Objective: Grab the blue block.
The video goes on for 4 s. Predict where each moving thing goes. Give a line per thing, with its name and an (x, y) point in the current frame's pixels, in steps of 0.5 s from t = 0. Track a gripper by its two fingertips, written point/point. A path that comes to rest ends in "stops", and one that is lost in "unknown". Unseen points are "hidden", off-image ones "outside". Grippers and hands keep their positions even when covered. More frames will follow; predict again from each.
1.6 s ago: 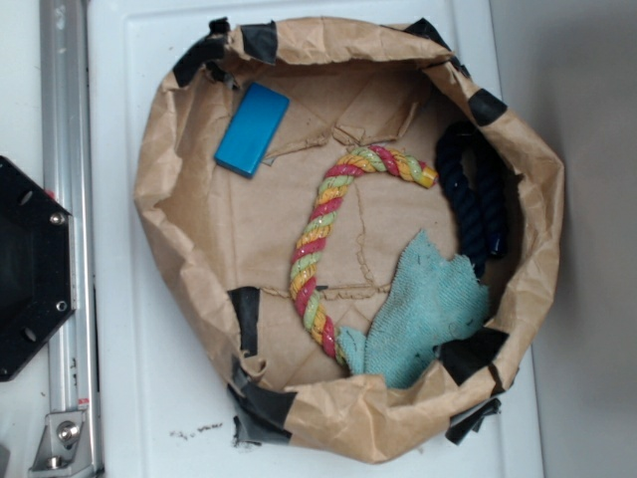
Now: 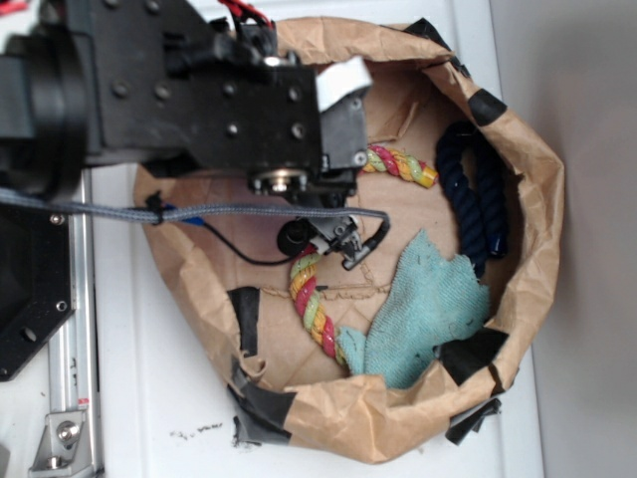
blue block: hidden hidden (252, 133) (253, 140) (254, 148) (255, 155) (255, 155) (256, 155) (263, 155)
robot's right gripper: (264, 134)/(330, 204) (205, 76)/(271, 148) (201, 47)/(266, 117) (240, 58)/(301, 120) (236, 83)/(296, 144) (190, 105)/(259, 158) (179, 107)/(250, 157) (196, 113)/(248, 152) (212, 109)/(256, 152)

